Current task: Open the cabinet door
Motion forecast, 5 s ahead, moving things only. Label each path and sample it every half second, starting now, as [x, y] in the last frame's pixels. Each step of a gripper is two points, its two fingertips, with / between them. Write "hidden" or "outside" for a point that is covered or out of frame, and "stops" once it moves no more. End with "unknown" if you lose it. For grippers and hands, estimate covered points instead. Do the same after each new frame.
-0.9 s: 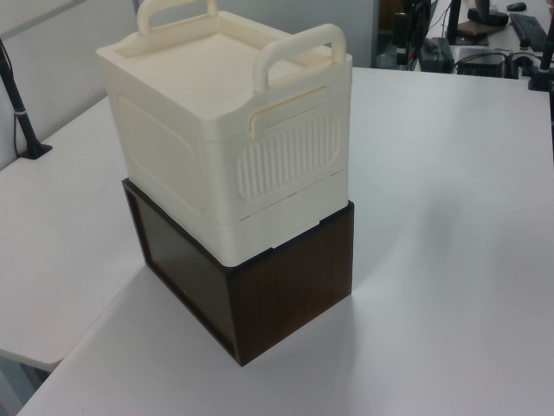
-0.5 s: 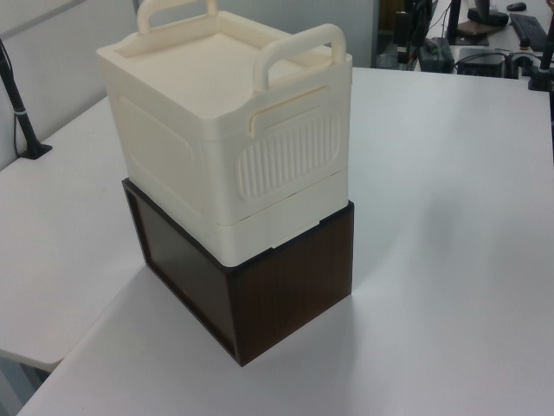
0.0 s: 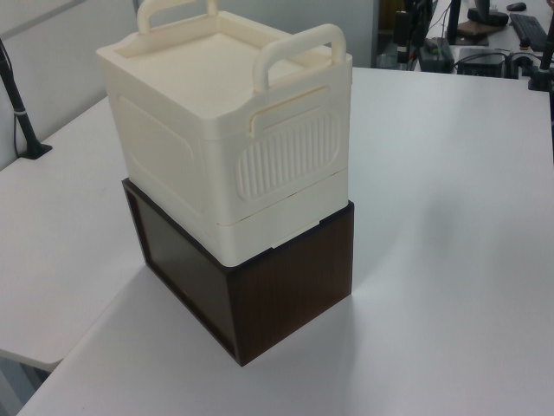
cream plastic cabinet door: hidden hidden hidden hidden hidden hidden hidden hidden hidden [315, 95] [323, 83]
gripper: [418, 47]/[403, 63] [393, 45]/[391, 60] [365, 65]/[380, 84] [329, 97]/[350, 118] [330, 107]/[344, 117] [341, 116]/[343, 117] [335, 113]/[348, 121] [329, 113]/[337, 118] [333, 115]/[338, 118] [352, 104]/[357, 107] [384, 58]/[396, 67]

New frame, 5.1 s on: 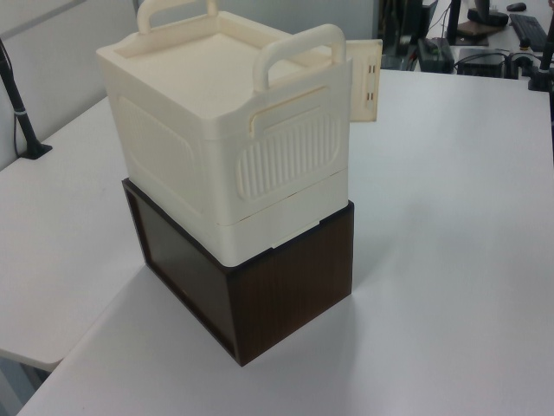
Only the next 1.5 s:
cream plastic cabinet door: [325, 81] [317, 69] [306, 63] [304, 62]
gripper: [390, 44]/[401, 54] [415, 4]/[421, 14] [384, 25]/[386, 37] [405, 41]/[396, 58]

